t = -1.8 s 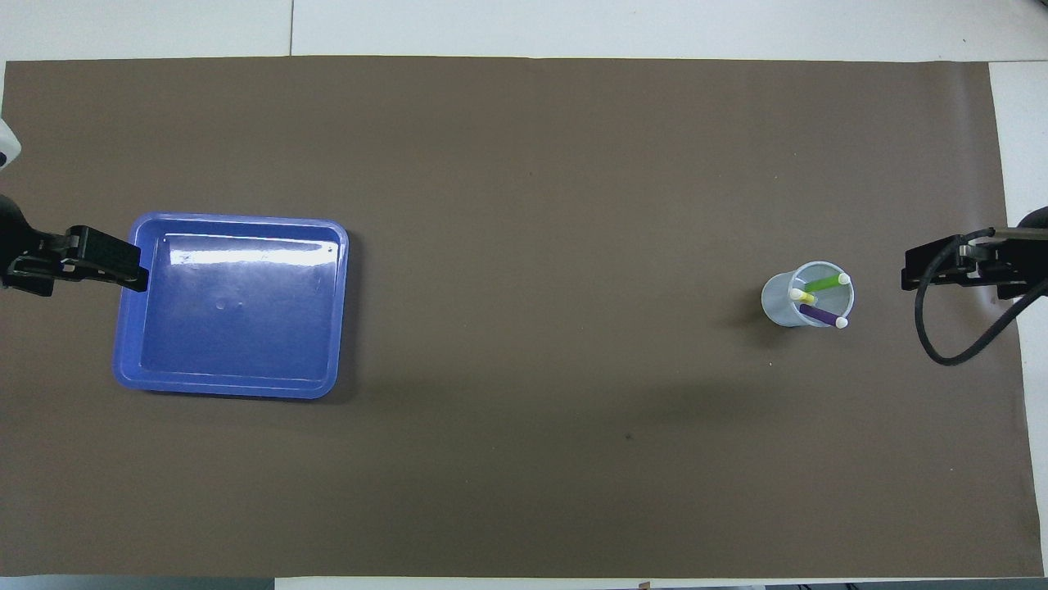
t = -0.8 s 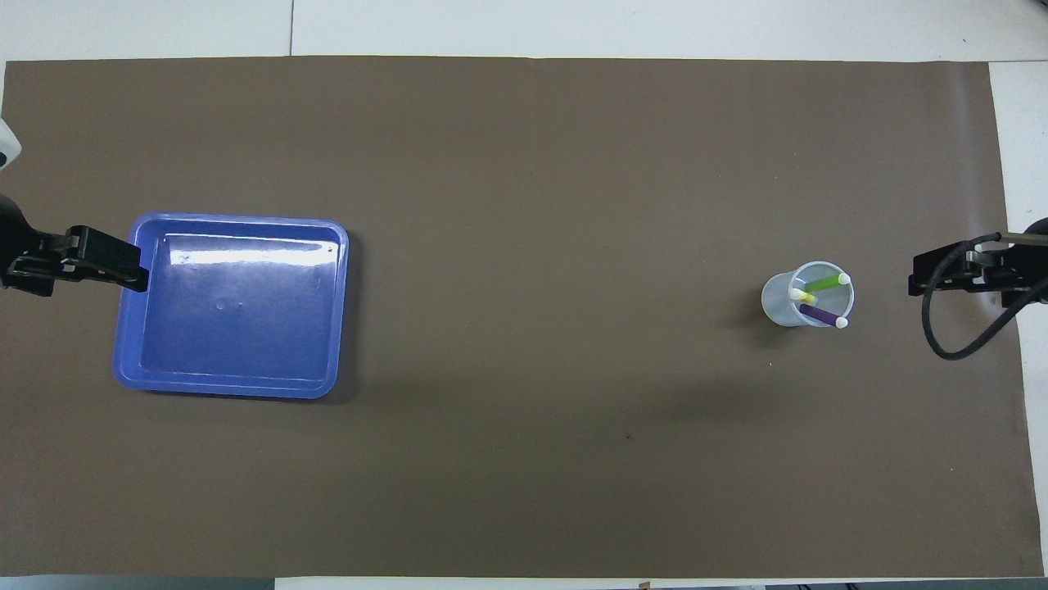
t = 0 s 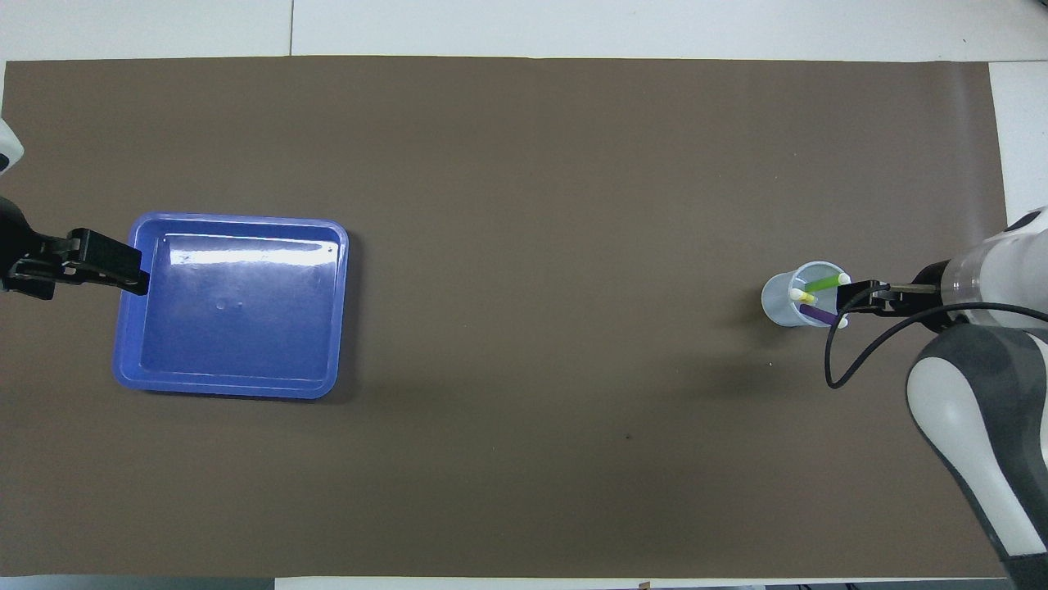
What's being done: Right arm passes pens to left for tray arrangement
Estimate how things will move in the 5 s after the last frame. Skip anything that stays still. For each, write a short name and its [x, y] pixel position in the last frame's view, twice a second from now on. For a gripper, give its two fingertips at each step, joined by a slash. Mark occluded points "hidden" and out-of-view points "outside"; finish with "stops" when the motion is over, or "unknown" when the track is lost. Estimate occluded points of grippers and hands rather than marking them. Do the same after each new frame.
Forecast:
purple pen: [817, 313] [817, 313] [817, 313] [817, 307] [842, 310] [825, 317] [677, 305] [514, 291] [419, 294] [365, 291] [350, 293]
robot's left gripper: [137, 283]/[48, 288] [136, 284]/[47, 289] [135, 283]/[46, 289] [135, 284]/[46, 289] [136, 289]/[47, 294] [154, 299]/[71, 313] [203, 302]/[139, 337] [263, 289]/[237, 358] [259, 233]/[265, 326] [305, 227]/[314, 323] [319, 237]/[327, 323]
robot's right gripper: [912, 313]/[840, 305] [868, 317]/[812, 317] [851, 320]/[810, 323] [837, 318]/[826, 319] [873, 320]/[860, 321] [876, 331]/[863, 331] [726, 314]/[716, 309] [538, 315]/[529, 303] [456, 313]/[448, 297] [386, 310]/[378, 293] [378, 311]/[371, 294]

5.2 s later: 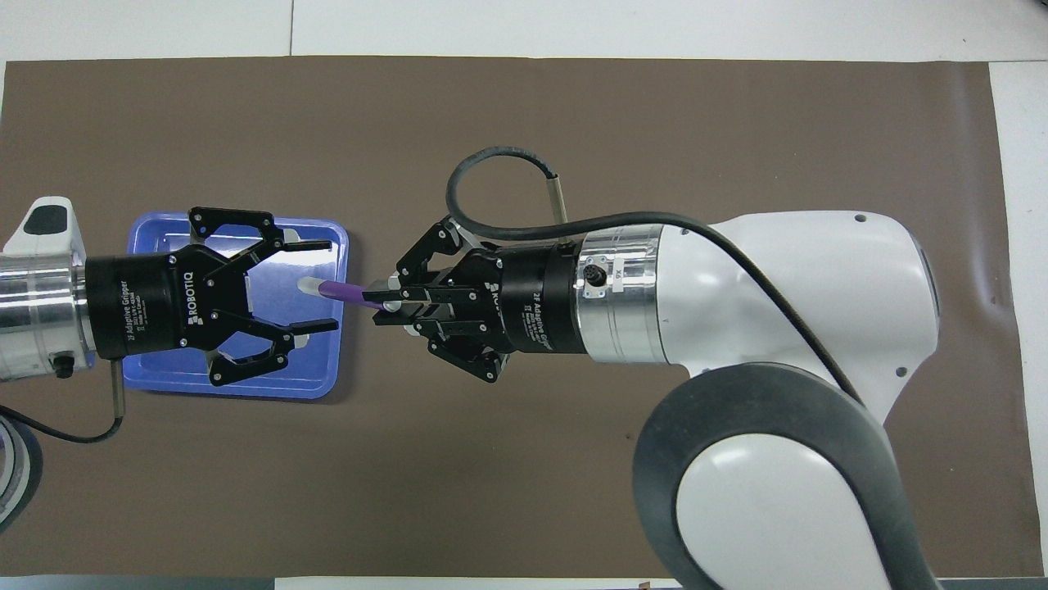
purple pen: [349, 293] [346, 296] [349, 295] [341, 290] [333, 303] [315, 345] [270, 338] [258, 322] [262, 320] stops
robot's left gripper: [323, 243]/[330, 317] [334, 257]/[339, 311] [339, 276]/[341, 294] [337, 276]/[338, 294] [311, 276]/[311, 293] [302, 313]/[295, 323] [271, 307]/[260, 311] [267, 295]/[256, 295] [270, 298]/[259, 298] [281, 302]/[258, 303] [293, 300]/[247, 303]
robot's right gripper: [376, 313]/[369, 295] [373, 316]/[366, 298] [374, 312]/[367, 295] [408, 329]/[380, 280] [550, 318]/[486, 262] [731, 261]/[659, 230] [913, 223]/[831, 218] [1006, 232]/[916, 233] [1031, 242]/[935, 243] [1031, 247]/[934, 247] [994, 249]/[903, 247]

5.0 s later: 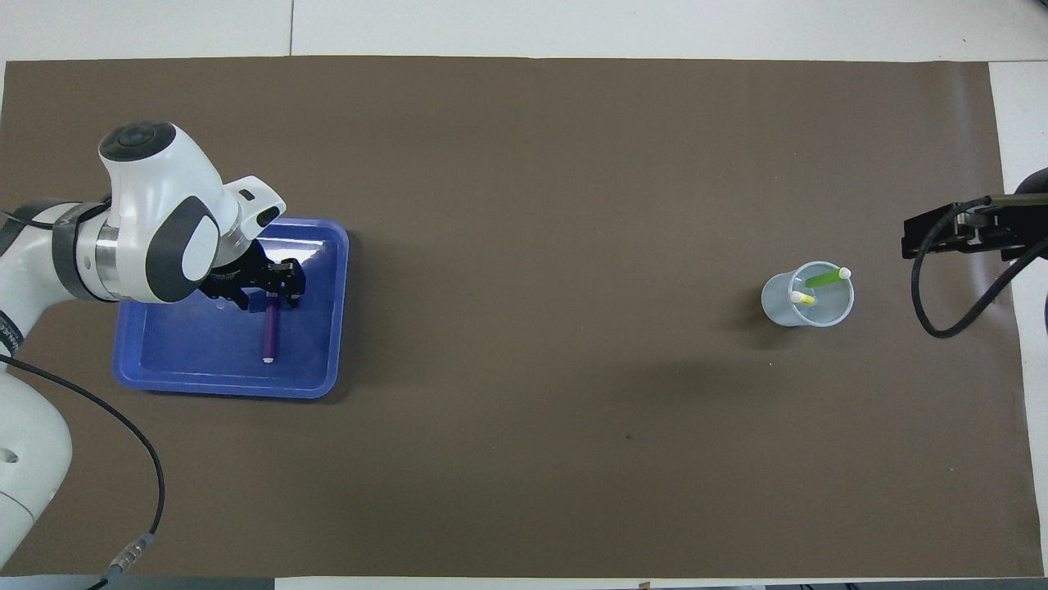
green pen: [820, 280] [820, 280] [820, 280] [820, 280] [820, 280] [833, 282] [844, 294] [696, 277] [549, 259] [446, 280] [415, 293]
robot's left gripper: [293, 300]/[247, 303] [290, 298]/[242, 301] [261, 292]/[198, 301] [225, 304]/[156, 338] [180, 301]/[137, 360] [185, 309]/[159, 375] [199, 275]/[187, 355] [229, 260]/[224, 348] [338, 240]/[348, 333] [389, 229]/[406, 318] [403, 237]/[418, 318]
robot's right gripper: [1000, 250]/[907, 248] [924, 259]/[848, 257] [874, 266]/[810, 264] [869, 271]/[811, 269] [845, 272]/[831, 271] [860, 273]/[847, 272] [883, 288]/[869, 286] [747, 284]/[737, 275] [586, 266]/[581, 251] [479, 290]/[474, 273] [449, 303]/[444, 286]

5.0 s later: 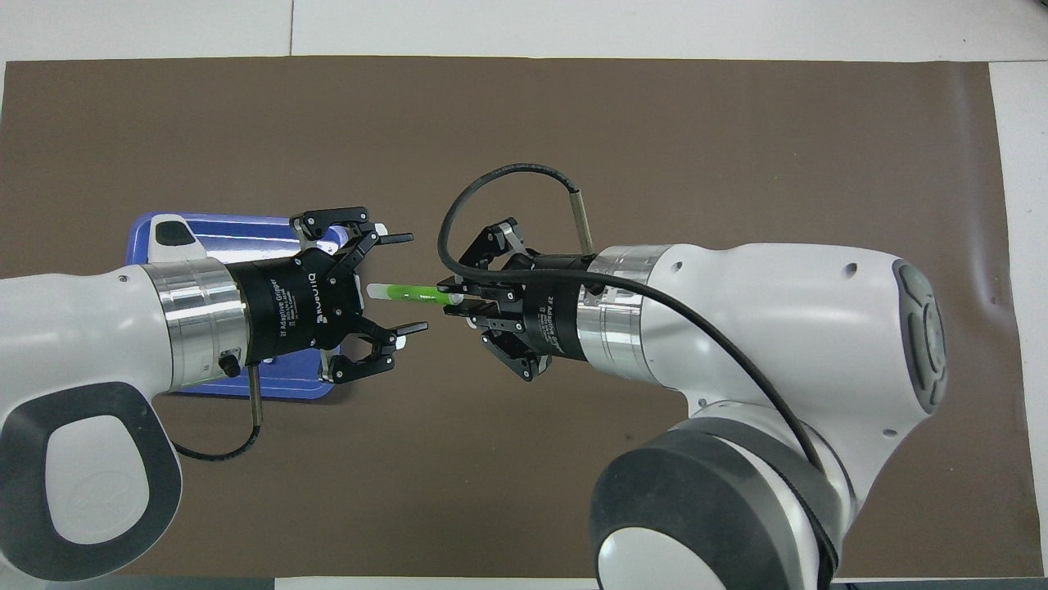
green pen: [414, 293] [413, 295] [413, 295] [412, 293] [382, 282] [319, 304] [244, 336] [215, 332] [214, 317] [203, 316] [194, 316]
robot's left gripper: [403, 237]/[418, 318] [410, 253]/[419, 308] [417, 278]/[420, 295] [414, 279]/[417, 296] [396, 268]/[399, 285] [314, 291]/[311, 305] [255, 328]/[245, 334] [223, 317]/[211, 318] [219, 309]/[208, 310] [232, 306]/[189, 308] [234, 304]/[184, 307]
robot's right gripper: [449, 303]/[444, 286] [448, 303]/[443, 287] [449, 300]/[445, 283] [447, 301]/[441, 282] [509, 315]/[471, 242] [685, 287]/[620, 247] [803, 278]/[725, 272] [831, 278]/[760, 287] [824, 287]/[767, 297] [830, 288]/[783, 296] [822, 290]/[793, 295]

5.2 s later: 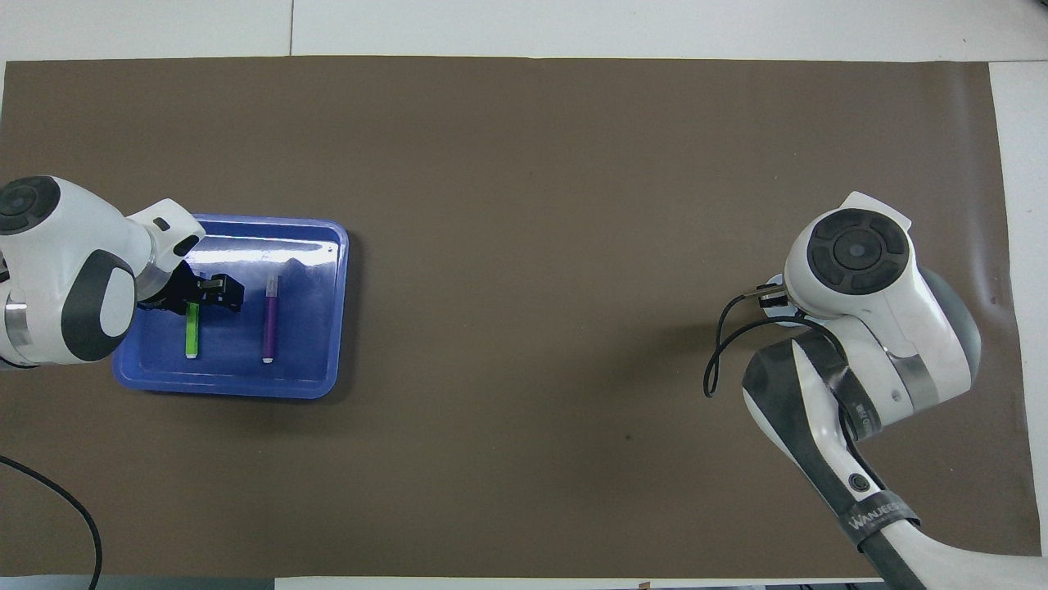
yellow pen: hidden hidden [832, 298] [757, 293] [597, 246] [447, 251] [380, 252] [353, 274] [353, 276] [348, 273] [315, 270]
robot's left gripper: [234, 304]/[184, 307] [228, 298]/[174, 302] [185, 285]/[121, 291] [207, 271]/[147, 313] [241, 223]/[210, 303] [309, 199]/[307, 293] [332, 222]/[348, 316] [339, 223]/[358, 307] [355, 261]/[359, 279] [355, 262]/[359, 279] [322, 245]/[327, 262]
robot's right gripper: [820, 290]/[795, 294] [821, 293]/[808, 295] [860, 288]/[844, 289] [782, 288]/[768, 283] [637, 249]/[631, 233] [480, 259]/[477, 240] [408, 258]/[406, 239] [382, 283]/[380, 263] [385, 282]/[382, 263] [387, 283]/[384, 262] [466, 306]/[442, 220]

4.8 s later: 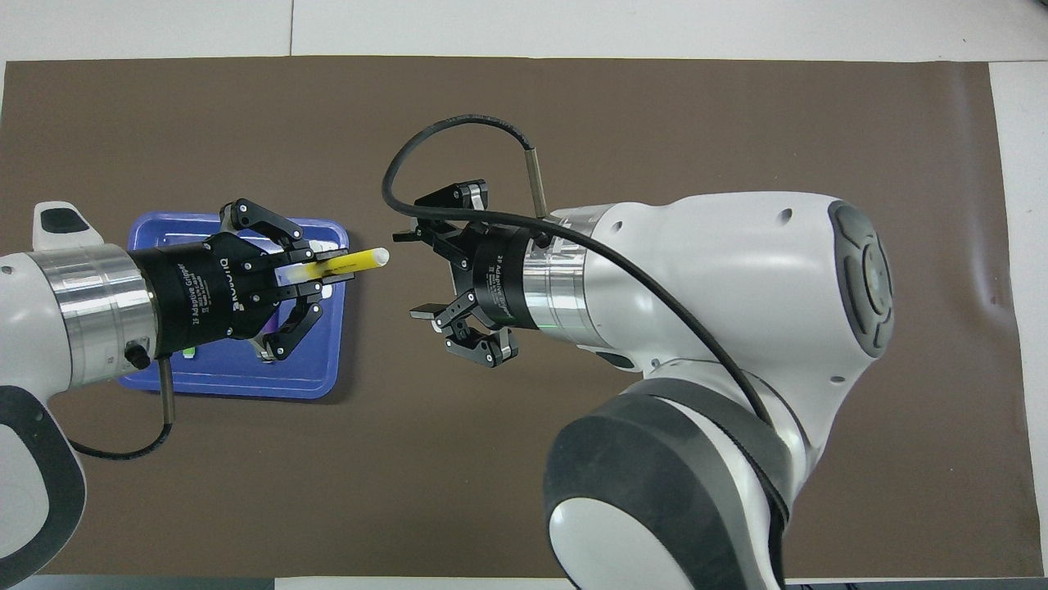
yellow pen: [337, 265] [277, 279] [233, 317] [218, 321] stops
robot's left gripper: [339, 252]/[344, 270] [266, 251]/[266, 267] [239, 298]/[231, 307] [220, 313]/[209, 315] [227, 308]/[216, 309] [237, 303]/[204, 308] [236, 302]/[200, 309] [222, 290]/[161, 300] [151, 271]/[73, 283] [143, 298]/[52, 310] [144, 304]/[52, 317]
robot's right gripper: [416, 305]/[401, 239] [574, 292]/[528, 217] [742, 261]/[671, 234] [890, 236]/[811, 228] [982, 241]/[893, 232] [991, 270]/[898, 262] [985, 280]/[892, 273] stops

